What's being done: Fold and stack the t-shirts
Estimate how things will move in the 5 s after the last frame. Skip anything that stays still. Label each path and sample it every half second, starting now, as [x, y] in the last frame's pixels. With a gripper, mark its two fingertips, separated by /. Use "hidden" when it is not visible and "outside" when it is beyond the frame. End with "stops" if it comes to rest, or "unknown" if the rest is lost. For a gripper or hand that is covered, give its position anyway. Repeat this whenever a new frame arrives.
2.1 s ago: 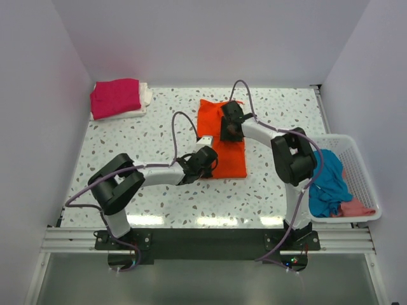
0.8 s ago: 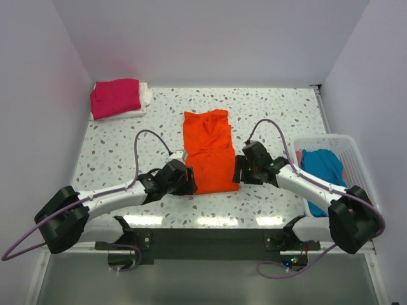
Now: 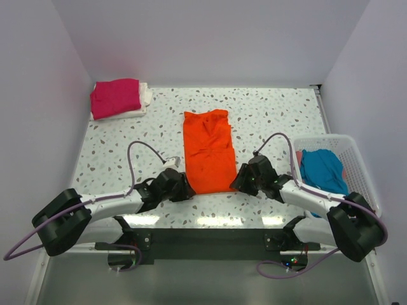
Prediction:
orange t-shirt: [210, 153] [210, 153] [210, 162] [209, 154] [208, 143] [206, 135] [205, 133] stops
robot's left gripper: [187, 193]/[194, 192] [191, 192]/[191, 192] [191, 202]/[191, 202] [193, 180]/[193, 180] [189, 138]/[189, 138] [183, 112]/[185, 111] [171, 109]/[183, 104] [175, 122]/[187, 119] [179, 121]/[191, 118] [178, 118]/[190, 115] [192, 106]/[199, 105]
robot's right gripper: [230, 186]/[238, 189] [235, 189]/[236, 190] [235, 198]/[235, 198] [239, 182]/[239, 182] [236, 137]/[236, 137] [226, 112]/[227, 113] [228, 117]/[242, 120] [225, 133]/[233, 134] [230, 144]/[233, 144] [233, 141]/[237, 142] [208, 137]/[211, 137]

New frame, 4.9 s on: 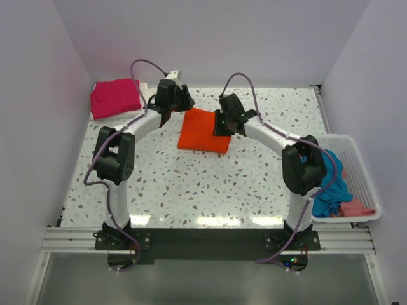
orange t-shirt: [205, 130] [205, 132] [206, 134] [208, 135] [210, 137] [211, 137] [211, 137] [207, 134] [203, 130] [190, 120] [166, 99]
robot's left gripper: [187, 103]/[194, 103] [196, 116]/[202, 116] [195, 116]/[203, 116] [185, 113]/[199, 112] [179, 122]/[194, 120] [179, 135]/[195, 133] [182, 137]/[197, 135] [192, 140]/[201, 139] [195, 134]/[196, 134] [176, 113]/[176, 113] [154, 89]/[154, 89]
robot's right gripper: [215, 134]/[218, 134] [210, 146]/[212, 147] [212, 147]/[214, 147] [220, 149]/[221, 150] [221, 145]/[228, 147] [228, 136]/[239, 139] [227, 140]/[239, 142] [227, 139]/[238, 141] [225, 137]/[239, 140] [227, 125]/[242, 129] [223, 126]/[237, 130]

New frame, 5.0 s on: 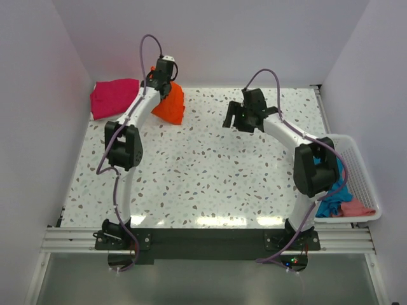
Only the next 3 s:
orange t-shirt: [167, 100] [151, 92] [139, 87] [131, 90] [123, 93] stops
robot's left gripper: [155, 90]/[156, 90] [137, 79]/[137, 79] [133, 71]/[133, 71] [109, 77]/[113, 78] [97, 83]/[117, 78] [152, 101]/[174, 98] [169, 130]/[190, 131]
robot's right gripper: [223, 126]/[238, 129] [212, 133]/[227, 135] [212, 134]/[226, 136] [211, 132]/[225, 134] [215, 137]/[232, 138] [229, 136]/[249, 138] [236, 145]/[256, 147]

